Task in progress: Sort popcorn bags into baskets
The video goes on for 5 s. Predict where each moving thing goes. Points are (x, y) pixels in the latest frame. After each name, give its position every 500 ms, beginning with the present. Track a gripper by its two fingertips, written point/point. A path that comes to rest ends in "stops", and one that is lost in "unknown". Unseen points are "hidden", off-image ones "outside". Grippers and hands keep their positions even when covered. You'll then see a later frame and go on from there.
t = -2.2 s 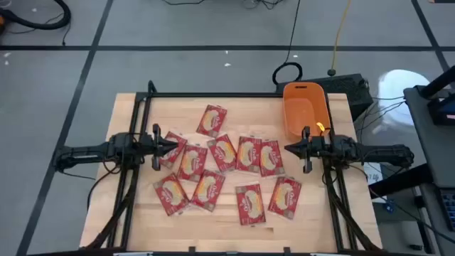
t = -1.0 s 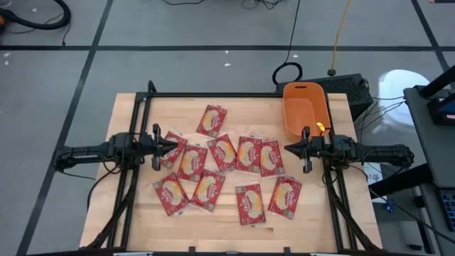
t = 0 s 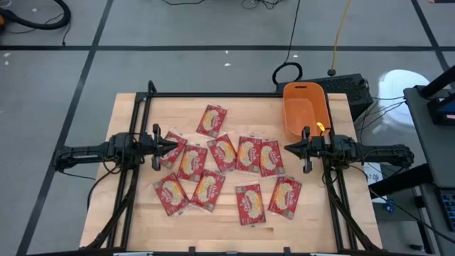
robot's left gripper: (179, 144)/(179, 146) (179, 144)/(179, 146) (179, 144)/(179, 146) (179, 144)/(179, 146) (179, 144)/(179, 146) (179, 144)/(179, 146) (179, 144)/(179, 146) (179, 144)/(179, 146) (178, 139)/(178, 141) (176, 136)/(176, 136) (180, 137)/(180, 137)

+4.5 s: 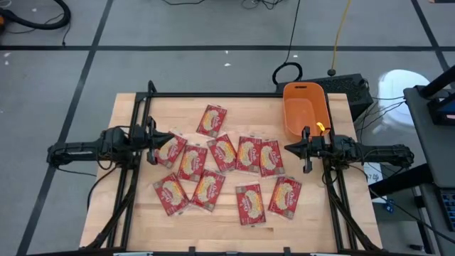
robot's left gripper: (176, 136)/(176, 136) (180, 137)/(180, 137) (191, 162)/(191, 162) (205, 174)/(205, 174) (211, 162)/(211, 163) (211, 161)/(211, 162) (208, 161)/(208, 162) (187, 159)/(189, 164) (173, 162)/(178, 168) (172, 167)/(176, 173) (170, 165)/(173, 175)
robot's right gripper: (284, 149)/(284, 149) (284, 149)/(284, 149) (284, 149)/(284, 149) (287, 160)/(287, 160) (294, 147)/(294, 147) (288, 139)/(288, 139) (271, 144)/(271, 144) (260, 162)/(260, 162) (257, 168)/(257, 168) (250, 169)/(250, 169) (248, 174)/(248, 174)

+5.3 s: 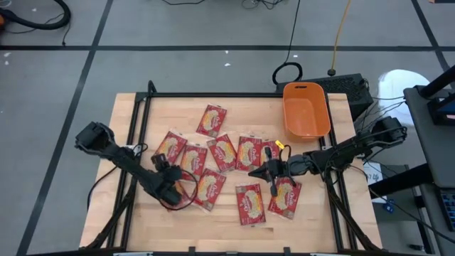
red popcorn bag: (171, 149) (171, 149) (171, 148) (173, 150) (187, 149) (201, 161) (208, 165) (210, 163) (213, 159) (237, 139) (252, 128)
robot's left gripper: (168, 165)/(170, 172) (163, 162)/(165, 169) (166, 161)/(166, 165) (171, 161)/(171, 162) (186, 150)/(186, 150) (200, 155)/(200, 155) (204, 157)/(204, 157) (207, 160)/(207, 161) (201, 158)/(207, 166) (197, 155)/(203, 164) (195, 153)/(202, 160)
robot's right gripper: (248, 174)/(248, 174) (248, 174)/(248, 174) (248, 174)/(248, 174) (247, 173)/(247, 173) (229, 168)/(229, 163) (210, 168)/(212, 157) (209, 165)/(210, 155) (210, 162)/(211, 160) (218, 156)/(218, 154) (238, 138)/(237, 136) (260, 135)/(259, 133)

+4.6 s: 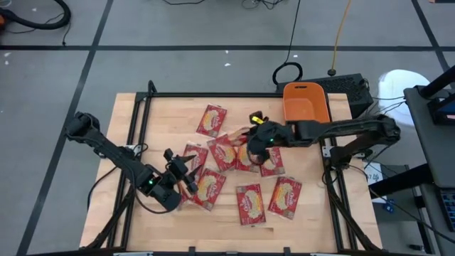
red popcorn bag: (242, 135) (255, 126) (268, 117) (280, 108) (297, 116) (302, 121) (302, 124) stops
robot's left gripper: (196, 155)/(202, 164) (196, 152)/(202, 159) (197, 152)/(203, 160) (198, 152)/(204, 160) (200, 149)/(206, 156) (202, 149)/(208, 157) (203, 150)/(209, 158) (204, 150)/(209, 158) (203, 149)/(209, 157) (205, 147)/(211, 155) (205, 170)/(207, 179)
robot's right gripper: (243, 136)/(242, 134) (262, 133)/(261, 132) (275, 116)/(275, 114) (287, 108)/(288, 106) (303, 118)/(303, 116) (309, 121)/(309, 119) (309, 122)/(309, 119) (309, 125)/(308, 119) (304, 117)/(306, 111) (272, 132)/(274, 125) (244, 182)/(243, 175)

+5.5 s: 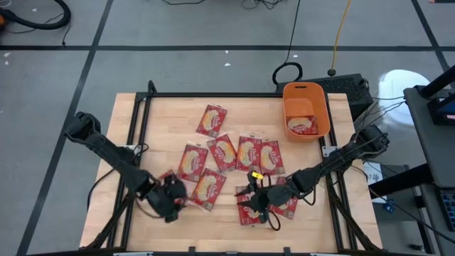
red popcorn bag: (171, 191) (171, 191) (172, 188) (174, 188) (183, 186) (203, 196) (206, 200) (209, 196) (225, 183) (244, 174) (254, 174)
robot's left gripper: (185, 197)/(185, 206) (168, 205)/(165, 215) (172, 201)/(170, 207) (181, 202)/(181, 202) (191, 196)/(191, 196) (203, 204)/(203, 204) (208, 199)/(207, 202) (207, 186)/(209, 197) (207, 177)/(211, 188) (212, 171)/(217, 187) (228, 168)/(232, 185)
robot's right gripper: (236, 202)/(235, 195) (236, 201)/(235, 194) (237, 200)/(235, 193) (237, 200)/(235, 193) (228, 202)/(226, 193) (209, 205)/(207, 194) (208, 198)/(208, 196) (213, 196)/(213, 195) (231, 180)/(231, 179) (256, 174)/(256, 173) (263, 177)/(263, 176)

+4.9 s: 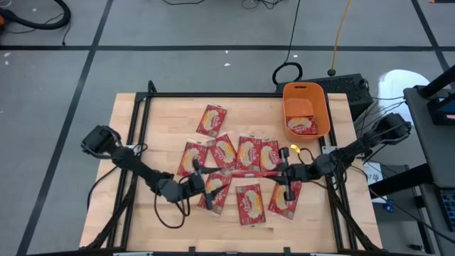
red popcorn bag: (255, 174) (250, 175) (249, 175) (248, 176) (247, 176) (241, 172) (237, 171) (237, 171) (238, 171) (251, 160) (267, 141)
robot's left gripper: (224, 168)/(230, 184) (240, 167)/(242, 183) (241, 178)/(241, 182) (240, 180)/(240, 183) (238, 180)/(239, 183) (234, 173)/(235, 176) (233, 170)/(233, 172) (233, 172)/(233, 174) (233, 171)/(233, 174) (229, 159)/(233, 170) (228, 155)/(233, 165)
robot's right gripper: (264, 175)/(263, 174) (257, 176)/(257, 175) (257, 176)/(257, 175) (256, 176)/(256, 175) (256, 173)/(257, 165) (254, 171)/(257, 159) (242, 176)/(243, 165) (238, 172)/(238, 163) (238, 170)/(238, 169) (250, 161)/(250, 160) (279, 119)/(279, 118)

